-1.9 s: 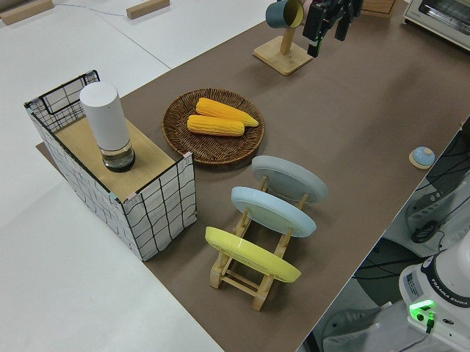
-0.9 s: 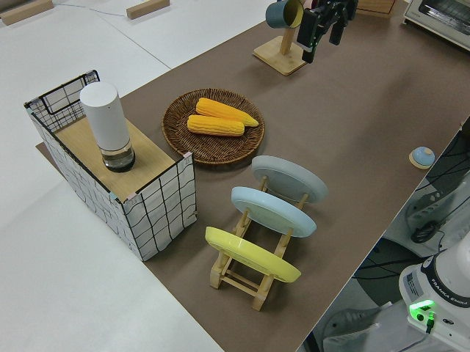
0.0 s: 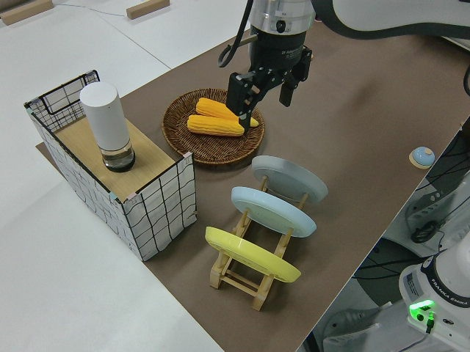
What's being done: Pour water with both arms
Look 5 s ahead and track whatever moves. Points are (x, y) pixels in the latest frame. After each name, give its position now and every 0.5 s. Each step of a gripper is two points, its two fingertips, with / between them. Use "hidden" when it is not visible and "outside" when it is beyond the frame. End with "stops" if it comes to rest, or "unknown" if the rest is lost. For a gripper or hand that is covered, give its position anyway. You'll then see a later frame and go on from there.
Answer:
robot's left gripper: (284, 104)/(246, 125) (237, 163)/(190, 187) (199, 162)/(151, 189) (159, 136)/(113, 165) (147, 123)/(108, 152) (146, 124)/(109, 151) (129, 123)/(89, 150) (127, 115)/(89, 141) (126, 121)/(90, 146) (118, 125)/(93, 143) (116, 123)/(92, 142)
robot's right gripper: outside (369, 8)/(360, 18) (351, 6)/(342, 19) outside/(333, 9) outside/(325, 5) outside/(322, 4) outside outside outside outside outside

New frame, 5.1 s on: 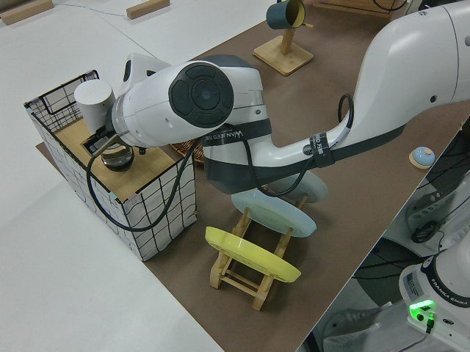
white and clear glass bottle: (105, 125) (97, 101) (112, 83) (140, 68) (167, 54) (198, 50) (228, 51) (243, 57) (258, 64) (278, 66) (299, 67)
pink mug: hidden (342, 4) (345, 24) (349, 54) (353, 84) (344, 94) (331, 97) (326, 100) (321, 103) stops
robot's left gripper: (114, 120)/(89, 138) (107, 100)/(81, 119) (115, 70)/(90, 90) (147, 63)/(127, 83) (180, 52)/(164, 70) (213, 49)/(201, 65) (239, 55)/(228, 69) (253, 64)/(242, 78) (260, 68)/(249, 82) (281, 71)/(271, 83) (306, 71)/(296, 82)
robot's right gripper: outside outside (371, 10)/(370, 11) (378, 48)/(377, 48) (369, 81)/(368, 81) (356, 84)/(355, 84) (345, 89)/(344, 88) (343, 88)/(335, 86) (352, 81)/(328, 76) (367, 48)/(344, 46) outside/(369, 5)

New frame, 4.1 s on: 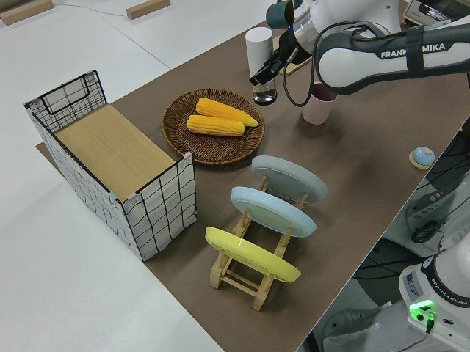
white and clear glass bottle: (262, 66) (283, 66) (304, 67) (324, 70) (344, 76) (348, 85) (352, 93) (355, 96) (356, 97) (358, 97) (361, 97)
robot's left gripper: (263, 68)/(253, 81) (287, 71)/(277, 83) (312, 71)/(302, 82) (332, 75)/(323, 85) (344, 81)/(335, 90) (353, 90)/(344, 99) (355, 98)/(347, 107) (353, 99)/(345, 108) (353, 100)/(344, 107) (361, 104)/(352, 111) (364, 103)/(356, 110)
robot's right gripper: (354, 74)/(330, 69) (373, 35)/(351, 35) outside outside outside outside outside outside outside outside outside

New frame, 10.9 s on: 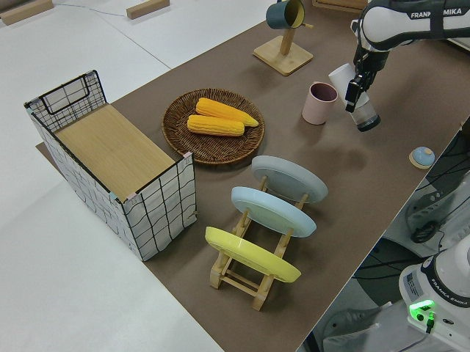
white and clear glass bottle: (355, 97) (339, 82) (319, 70) (300, 60) (279, 53) (235, 54) (190, 54) (156, 68) (129, 90) (106, 110) (105, 115)
robot's left gripper: (358, 100)/(350, 110) (347, 86)/(339, 97) (323, 76)/(316, 87) (298, 62)/(292, 74) (255, 48)/(249, 61) (212, 59)/(202, 72) (189, 52)/(173, 68) (156, 71)/(135, 89) (126, 92)/(102, 112) (115, 112)/(91, 130) (113, 119)/(90, 138)

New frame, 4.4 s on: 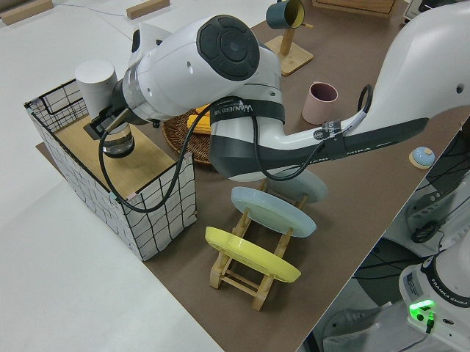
white and clear glass bottle: (107, 109) (105, 114) (104, 120) (103, 126) (101, 132) (100, 137) (102, 134) (105, 131) (107, 129) stops
robot's left gripper: (116, 109)/(92, 128) (113, 118)/(90, 137) (113, 123)/(90, 142) (117, 120)/(86, 145) (114, 116)/(78, 144) (118, 131)/(82, 164) (129, 109)/(99, 142) (128, 114)/(96, 146) (128, 114)/(96, 146) (144, 124)/(111, 155) (176, 140)/(141, 169)

